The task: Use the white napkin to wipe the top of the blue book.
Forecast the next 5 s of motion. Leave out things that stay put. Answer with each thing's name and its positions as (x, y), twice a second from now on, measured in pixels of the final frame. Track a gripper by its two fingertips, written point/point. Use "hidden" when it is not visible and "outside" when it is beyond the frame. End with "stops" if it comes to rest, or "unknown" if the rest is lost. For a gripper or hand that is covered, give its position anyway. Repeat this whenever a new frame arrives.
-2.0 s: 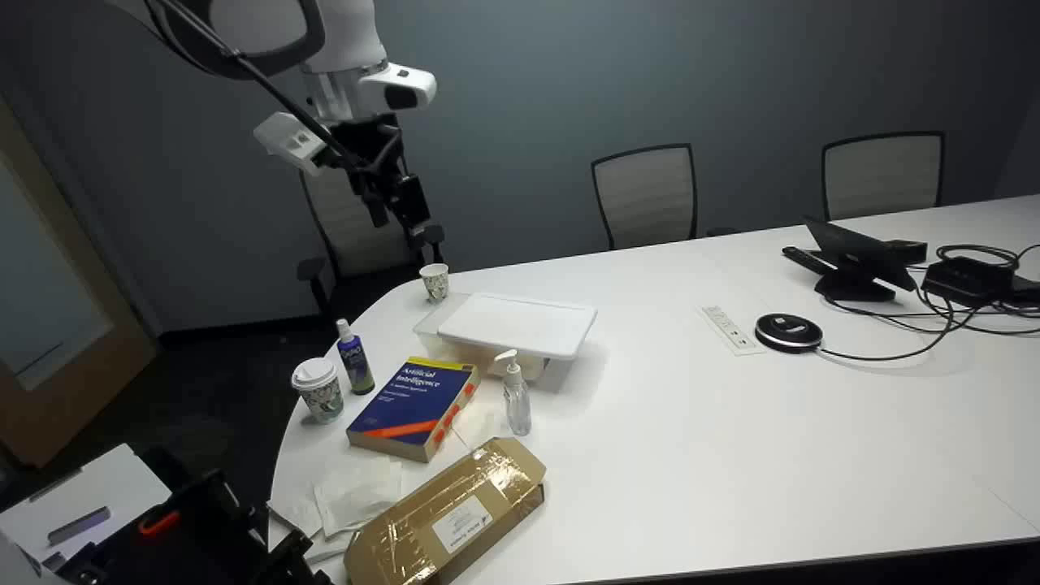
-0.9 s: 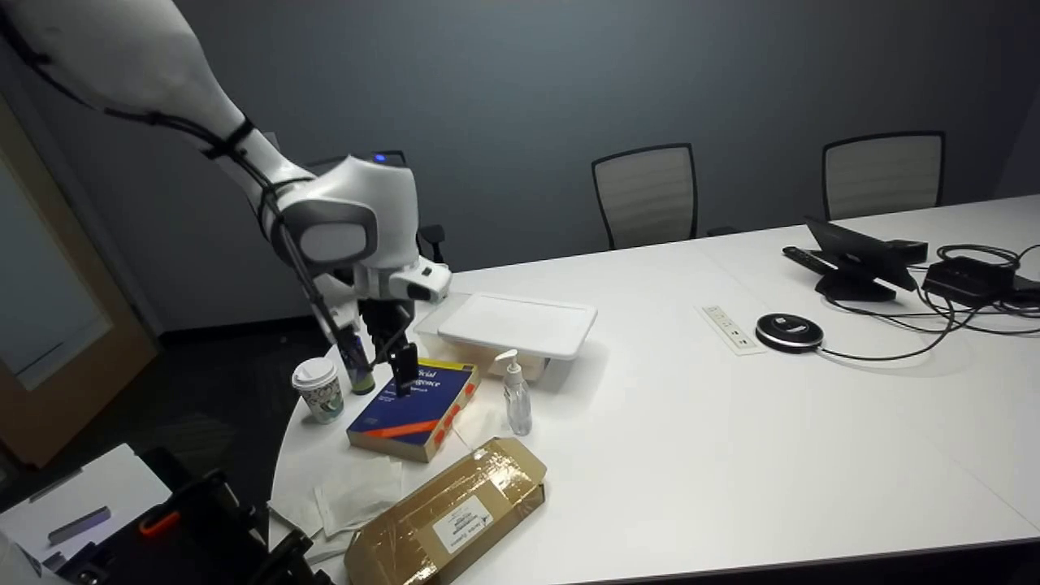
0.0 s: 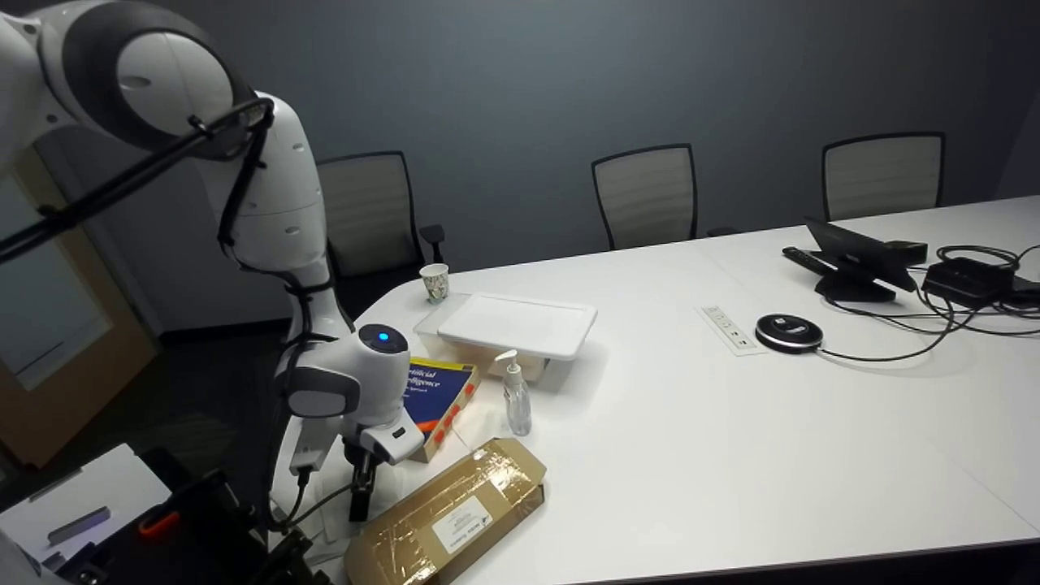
white napkin: (336, 505) (341, 505) (362, 471) (384, 435) (401, 411) (413, 398) (424, 385) (416, 380) (416, 381) (426, 389) (430, 392)
gripper: (360, 518)/(365, 476) (366, 516)/(370, 493) (385, 500)/(385, 500) (400, 454)/(400, 454) (432, 381)/(432, 381) (443, 368)/(443, 368) (444, 386)/(444, 386) (436, 380)/(436, 380) (434, 381)/(434, 381) (449, 397)/(449, 397) (450, 400)/(450, 400)

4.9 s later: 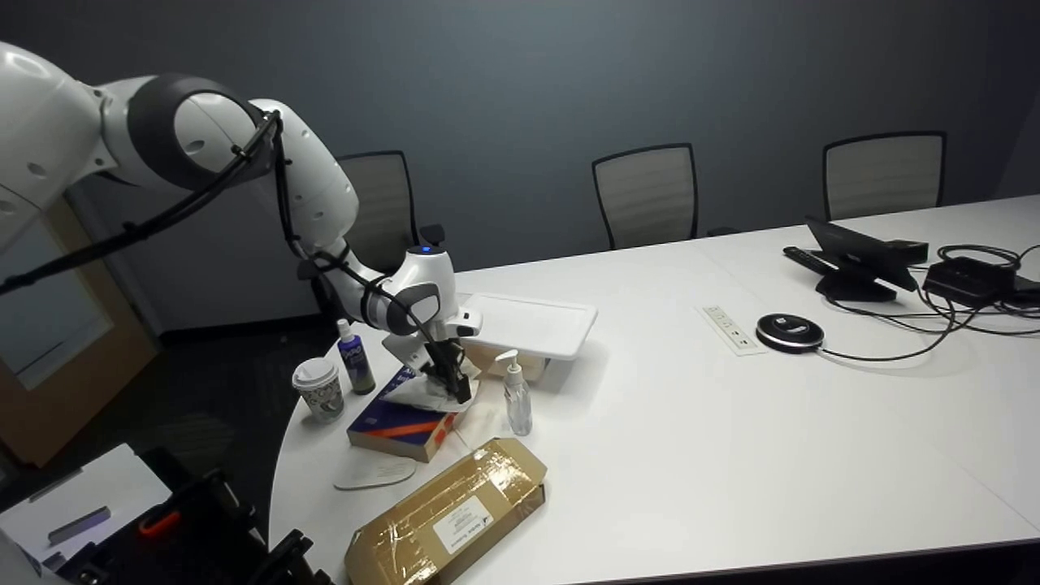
white napkin: (432, 392) (415, 398) (403, 399) (393, 402) (390, 402) (412, 399) (422, 400) (411, 401) (406, 395) (410, 386) (422, 381)
gripper: (452, 399)/(452, 399) (435, 408)/(435, 408) (425, 410)/(425, 410) (405, 416)/(405, 416) (405, 415)/(405, 415) (432, 404)/(432, 404) (448, 405)/(448, 405) (432, 410)/(432, 410) (423, 404)/(423, 404) (429, 387)/(429, 387) (451, 379)/(451, 379)

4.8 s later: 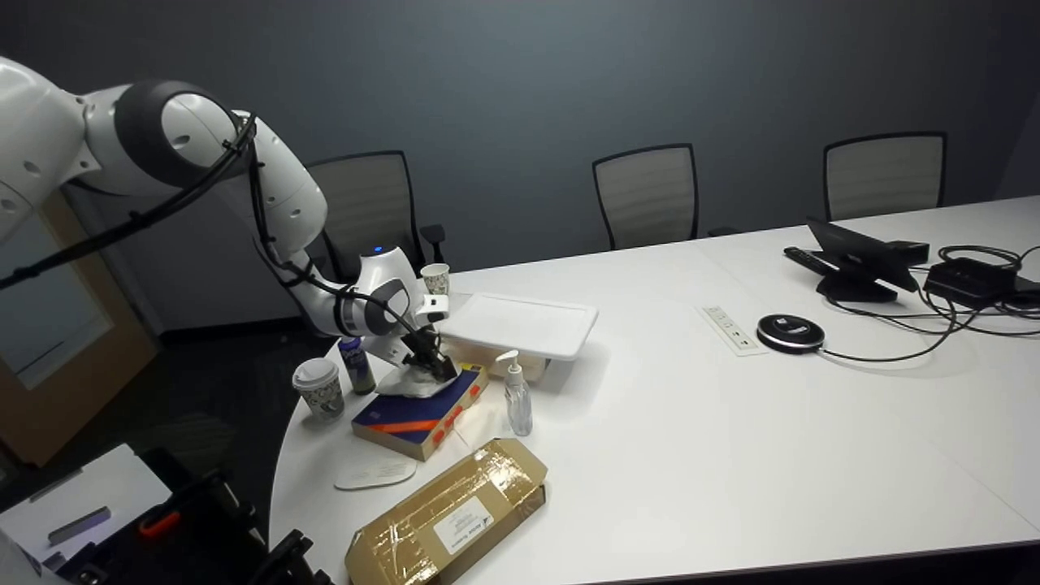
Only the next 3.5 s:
white napkin: (416, 380) (431, 382) (447, 383) (427, 398) (403, 415) (378, 430) (358, 448) (357, 481)
gripper: (440, 380)/(440, 380) (466, 382)/(466, 382) (471, 387)/(471, 387) (460, 402)/(460, 402) (431, 427)/(431, 427) (399, 429)/(399, 429) (363, 449)/(363, 449) (367, 465)/(365, 453)

